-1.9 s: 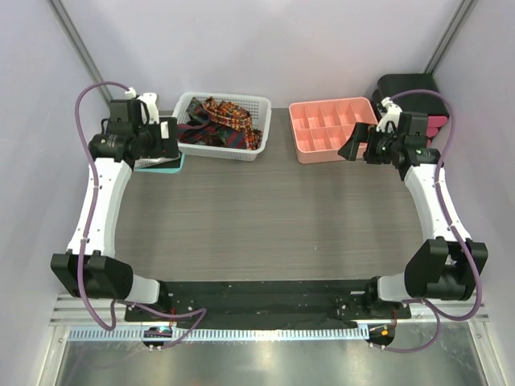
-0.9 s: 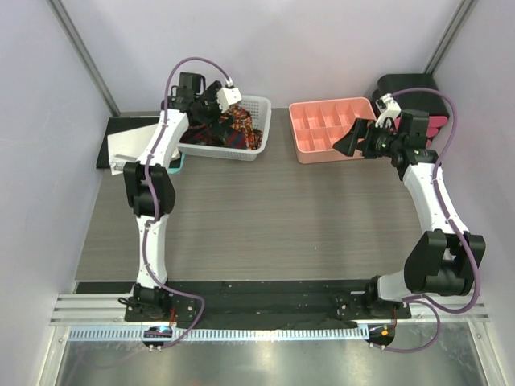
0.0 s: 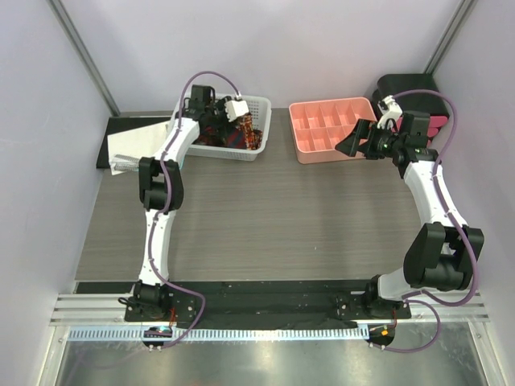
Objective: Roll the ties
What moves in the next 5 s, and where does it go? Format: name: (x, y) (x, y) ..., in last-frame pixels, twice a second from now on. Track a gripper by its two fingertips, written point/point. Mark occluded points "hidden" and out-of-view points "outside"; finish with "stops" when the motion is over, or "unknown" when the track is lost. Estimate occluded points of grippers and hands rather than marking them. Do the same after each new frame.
orange multicolored plaid tie: (241, 125) (242, 122) (239, 121) (237, 123) (234, 124) (231, 123) (227, 113) (240, 89) (240, 85) (228, 84) (258, 156)
robot's left gripper: (228, 113)/(232, 125) (229, 110)/(229, 110) (223, 90)/(223, 90) (213, 123)/(214, 126) (206, 128)/(209, 136) (207, 125)/(207, 125) (218, 89)/(218, 89) (238, 47)/(238, 47) (236, 43)/(237, 43) (215, 29)/(216, 30) (187, 120)/(187, 120)
robot's right gripper: (337, 146)/(357, 148) (336, 147)/(355, 150) (336, 143)/(355, 146) (335, 145)/(354, 148) (335, 146)/(353, 149) (335, 146)/(353, 149) (336, 143)/(356, 142) (335, 134)/(355, 118) (264, 165)/(276, 137) (229, 152)/(235, 141) (307, 133)/(308, 132)

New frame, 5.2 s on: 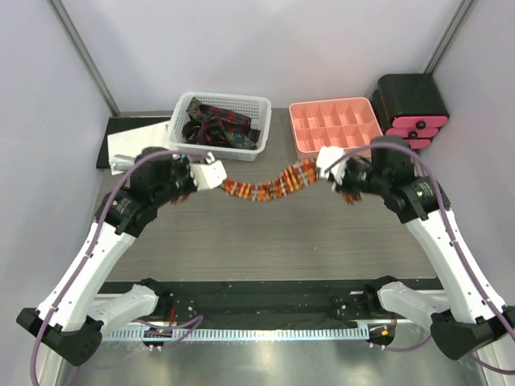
orange multicolored plaid tie: (274, 188) (286, 243) (280, 227) (290, 227) (289, 227) (289, 227) (289, 226) (290, 226) (290, 226) (291, 226) (322, 219)
robot's left gripper: (192, 168)/(192, 169) (189, 238)/(189, 238) (195, 214)/(194, 222) (175, 204)/(177, 226) (180, 214)/(178, 233) (176, 214)/(176, 216) (174, 213)/(174, 214) (177, 201)/(177, 214) (189, 198)/(188, 218) (202, 209)/(199, 221) (236, 225)/(235, 229)
robot's right gripper: (327, 176)/(327, 175) (347, 257)/(347, 256) (346, 244)/(343, 233) (371, 229)/(380, 215) (376, 248)/(384, 245) (381, 245)/(381, 245) (386, 226)/(386, 226) (384, 216)/(392, 212) (354, 235)/(366, 219) (357, 238)/(364, 223) (396, 223)/(402, 216)

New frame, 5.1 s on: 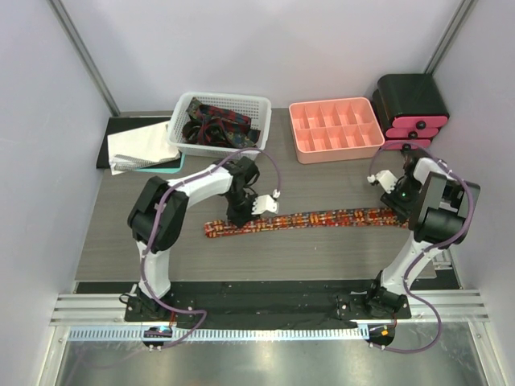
robot's left gripper: (242, 223)/(241, 228) (237, 200)/(237, 221) (215, 200)/(214, 225) (210, 223)/(213, 241) (211, 221)/(215, 237) (214, 218)/(216, 231) (212, 210)/(214, 231) (217, 217)/(217, 234) (218, 217)/(218, 224) (213, 208)/(214, 227) (216, 211)/(216, 219)
robot's right gripper: (402, 223)/(409, 215) (393, 208)/(408, 192) (315, 182)/(329, 162) (253, 204)/(257, 202) (226, 214)/(228, 214) (224, 228)/(225, 228) (220, 224)/(221, 224) (223, 212)/(225, 213) (231, 211)/(233, 212) (232, 218)/(234, 218) (233, 217)/(234, 218)

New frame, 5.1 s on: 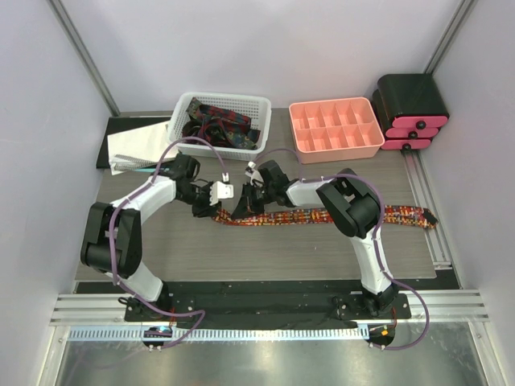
robot's left gripper: (218, 209)/(218, 216) (235, 212)/(234, 218) (234, 212)/(233, 219) (235, 212)/(234, 219) (234, 210)/(234, 220) (224, 207)/(224, 222) (229, 215)/(228, 221) (239, 214)/(238, 219) stops
robot's right gripper: (233, 217)/(234, 218) (233, 217)/(234, 217) (241, 213)/(247, 216) (233, 211)/(239, 215) (236, 216)/(236, 216) (241, 218)/(242, 219) (241, 218)/(241, 218) (240, 217)/(241, 218) (244, 215)/(248, 218) (253, 216)/(257, 218) (248, 217)/(251, 219)

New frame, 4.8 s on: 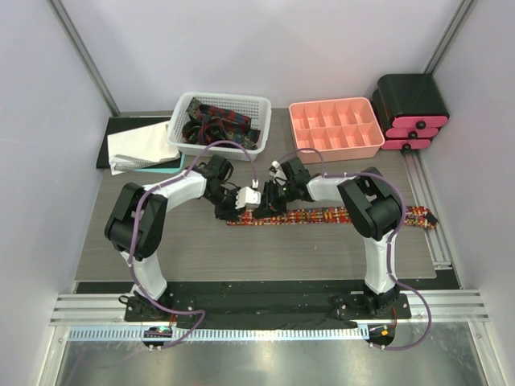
robot's right gripper: (253, 216)/(256, 218) (238, 216)/(242, 220) (257, 205)/(262, 208) (259, 218)/(263, 220) (252, 217)/(257, 220) (244, 215)/(249, 218) (246, 219)/(246, 219) (247, 220)/(247, 220) (246, 218)/(247, 219) (241, 208)/(243, 209) (242, 219)/(243, 220)

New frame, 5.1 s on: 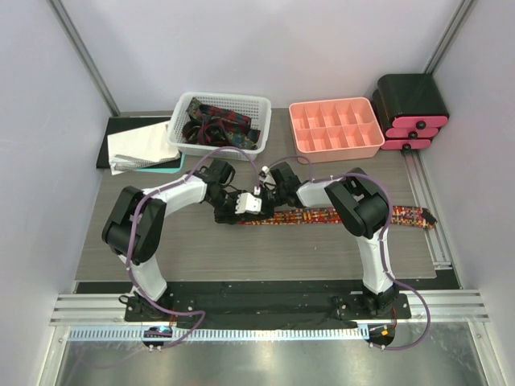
robot's left gripper: (236, 211)/(234, 223) (226, 207)/(225, 223) (235, 210)/(235, 218) (240, 214)/(239, 222) (239, 215)/(238, 221) (239, 215)/(238, 221) (239, 213)/(238, 223) (236, 208)/(234, 226) (240, 207)/(239, 224) (233, 210)/(233, 213) (224, 204)/(223, 219)
robot's right gripper: (242, 219)/(243, 220) (242, 220)/(243, 221) (241, 220)/(243, 221) (241, 219)/(243, 220) (248, 212)/(256, 218) (242, 212)/(250, 217) (247, 216)/(247, 216) (256, 216)/(256, 217) (254, 217)/(255, 217) (244, 213)/(244, 213) (243, 213)/(243, 213)

